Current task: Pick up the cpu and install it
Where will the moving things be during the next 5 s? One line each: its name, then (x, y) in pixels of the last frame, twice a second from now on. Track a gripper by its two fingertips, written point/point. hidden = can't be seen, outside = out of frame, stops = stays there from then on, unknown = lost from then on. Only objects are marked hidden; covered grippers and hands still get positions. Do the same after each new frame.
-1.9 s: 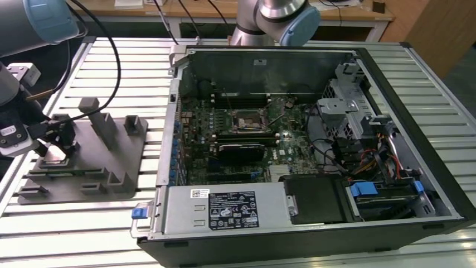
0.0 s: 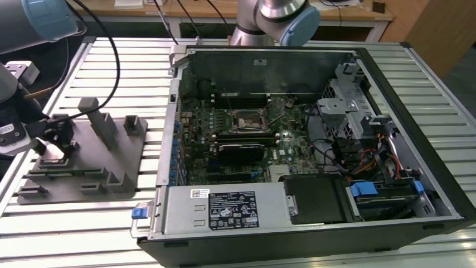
silver CPU chip: (53, 153) (50, 151) (48, 147) (44, 144) (40, 140) (36, 136) (31, 131) (26, 126) (20, 121) (14, 115) (8, 108)
gripper: (70, 156)/(49, 156) (69, 154)/(47, 155) (66, 151)/(44, 152) (64, 148)/(41, 149) (60, 144)/(37, 145) (56, 140)/(33, 141) (52, 135)/(28, 136) (48, 130)/(23, 131) (43, 125)/(17, 125) (38, 118)/(11, 119) (33, 112)/(6, 113)

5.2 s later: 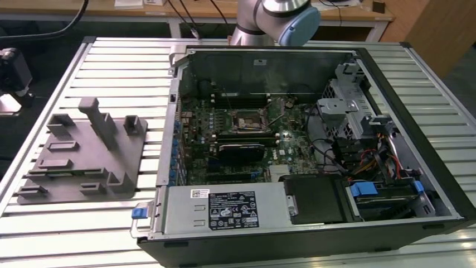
silver CPU chip: (5, 106) hidden hidden hidden hidden hidden hidden (10, 82) (23, 81) (38, 81) (53, 81)
gripper: (31, 110)/(3, 111) (25, 103)/outside (20, 96)/outside (14, 89)/outside (12, 86)/outside (13, 86)/outside (23, 86)/outside (35, 86)/(5, 87) (48, 86)/(18, 87) (61, 86)/(32, 87) (74, 86)/(45, 86)

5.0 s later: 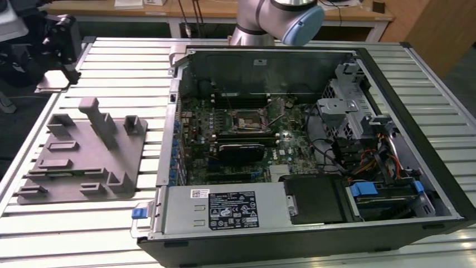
silver CPU chip: (53, 81) (68, 81) (83, 81) (98, 80) (113, 80) (128, 80) (143, 80) (161, 80) (180, 80) (194, 80) (209, 80)
gripper: (74, 86)/(45, 86) (89, 85)/(60, 86) (103, 85)/(75, 86) (118, 85)/(89, 86) (132, 85)/(104, 86) (146, 85)/(118, 85) (160, 84)/(133, 85) (174, 84)/(147, 85) (195, 84)/(169, 85) (210, 84)/(183, 84) (223, 84)/(196, 84)

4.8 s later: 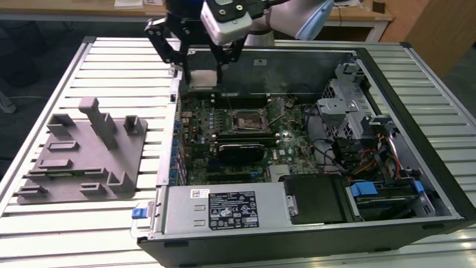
silver CPU chip: (203, 80) (217, 80) (231, 80) (244, 80) (255, 79) (260, 79) (259, 78) stops
gripper: (218, 84)/(191, 84) (231, 83)/(205, 84) (244, 83)/(218, 84) (257, 83)/(231, 84) (269, 83)/(243, 84) (271, 83)/(246, 84) (271, 81)/(246, 82) (270, 79)/(245, 80) stops

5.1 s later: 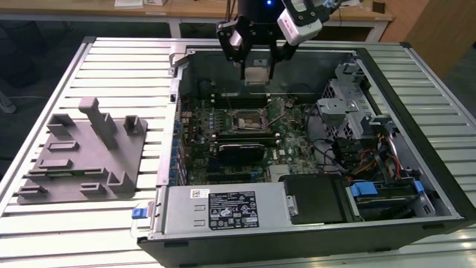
silver CPU chip: (257, 76) (256, 78) (255, 80) (255, 82) (254, 85) (254, 88) (254, 90) stops
gripper: (268, 79)/(244, 80) (267, 82)/(244, 82) (266, 83)/(243, 83) (265, 85)/(243, 85) (264, 88)/(243, 88) (264, 90)/(243, 91) (264, 92)/(243, 93) stops

